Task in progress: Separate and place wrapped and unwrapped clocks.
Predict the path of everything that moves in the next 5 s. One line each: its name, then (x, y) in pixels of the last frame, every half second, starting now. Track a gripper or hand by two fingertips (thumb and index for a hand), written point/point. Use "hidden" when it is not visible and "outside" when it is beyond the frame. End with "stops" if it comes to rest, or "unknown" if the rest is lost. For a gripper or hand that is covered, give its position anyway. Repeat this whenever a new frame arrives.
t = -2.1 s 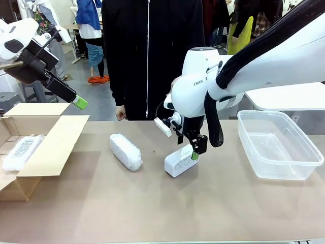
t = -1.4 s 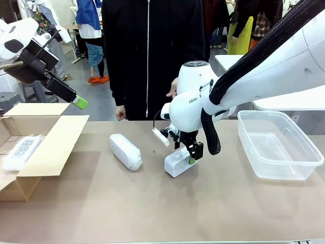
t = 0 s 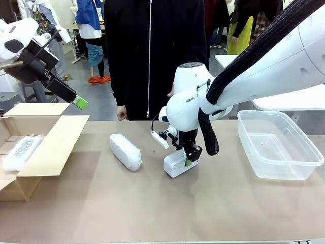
white digital clock: (181, 161) (183, 133) (182, 119) (183, 112) (184, 110) (185, 108) (222, 108) (259, 108) (278, 112) (270, 121) (273, 135)
hand on the right: (168, 95)/(174, 104) (178, 25)/(181, 45) outside outside outside outside outside outside (182, 119)/(185, 118) stops
robot's right gripper: (181, 157)/(188, 164) (183, 128)/(190, 137) (180, 108)/(187, 118) (181, 110)/(188, 120) (181, 110)/(188, 120) (183, 106)/(189, 117) (241, 67)/(236, 78) (286, 94)/(272, 100) (284, 110)/(271, 112) (276, 122)/(264, 122) (278, 136)/(266, 136)

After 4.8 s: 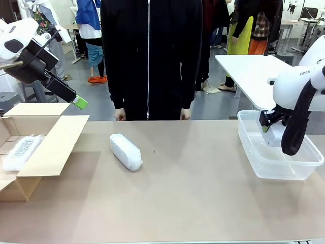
white digital clock: (273, 129) (274, 144) (280, 149) (283, 151) stops
robot's right gripper: (278, 129)/(265, 130) (280, 142)/(265, 143) (285, 138)/(265, 139) (288, 136)/(264, 138) (298, 118)/(271, 119) (311, 95)/(281, 97) (311, 95)/(281, 97) (311, 95)/(281, 97) (311, 95)/(281, 97) (266, 84)/(245, 85) (239, 97)/(231, 110)

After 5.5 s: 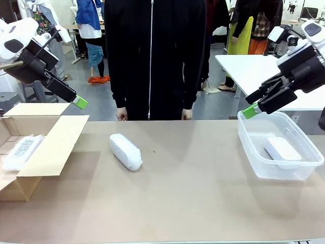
hand on the left: (127, 120)/(123, 119) (127, 120)/(123, 119) (127, 120)/(124, 119) (127, 120)/(124, 119) (130, 117)/(127, 116) (133, 116)/(130, 114) (134, 116)/(130, 115) (130, 115)/(126, 114) (126, 117)/(122, 116) stops
hand on the right: (182, 119)/(186, 118) (181, 119)/(185, 118) (167, 99)/(170, 101) (149, 72)/(151, 80) (139, 78)/(140, 90) (137, 99)/(137, 113) (140, 99)/(139, 113) (137, 99)/(137, 114) (135, 99)/(135, 115) stops
robot's left gripper: (85, 105)/(75, 95) (85, 105)/(75, 95) (85, 105)/(75, 95) (85, 105)/(75, 95) (85, 105)/(75, 95) (85, 105)/(75, 95) (85, 105)/(75, 95) (85, 105)/(75, 95) (102, 123)/(83, 114) (118, 150)/(105, 136) (118, 142)/(105, 129)

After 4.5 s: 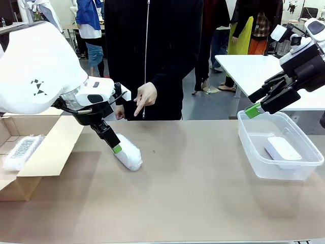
bubble-wrapped clock: (125, 152) (125, 152) (125, 152) (127, 152) (127, 152) (126, 152) (126, 152) (126, 152) (125, 152) (124, 152) (123, 140)
hand on the right: (134, 100)/(135, 116) (133, 101)/(134, 116) (134, 101)/(134, 116) (134, 101)/(135, 116) (135, 101)/(136, 116) (135, 101)/(136, 116) (135, 101)/(136, 116) (135, 102)/(136, 117) (135, 102)/(136, 118) (135, 101)/(136, 117) (138, 77)/(142, 86)
robot's left gripper: (118, 150)/(105, 136) (118, 142)/(105, 129) (116, 138)/(117, 121) (107, 155)/(122, 141) (118, 159)/(131, 144) (116, 152)/(130, 137) (121, 155)/(134, 139) (119, 156)/(132, 141) (118, 156)/(129, 143) (122, 151)/(125, 148) (119, 148)/(126, 139)

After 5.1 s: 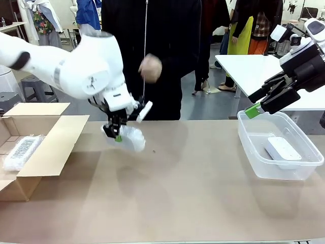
bubble-wrapped clock: (123, 137) (111, 116) (110, 119) (110, 118) (108, 116) (98, 106) (45, 100) (15, 114) (10, 125) (4, 126) (1, 128)
hand on the right: (139, 71)/(144, 78) (176, 73)/(180, 78) (183, 117)/(187, 118) stops
robot's left gripper: (119, 142)/(125, 132) (106, 119)/(113, 108) (106, 122)/(113, 111) (106, 121)/(113, 110) (106, 121)/(113, 110) (103, 117)/(110, 106) (39, 90)/(36, 81) (16, 116)/(6, 112) (16, 126)/(4, 125) (8, 128)/outside outside

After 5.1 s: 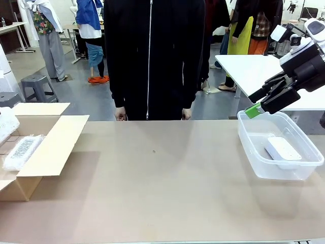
bubble-wrapped clock: (1, 129) (2, 128) (3, 135) (2, 142) (2, 148) (1, 155) stops
robot's left gripper: outside (0, 128)/outside (3, 132)/outside (5, 134)/outside (5, 133)/outside (4, 131)/outside outside outside stops

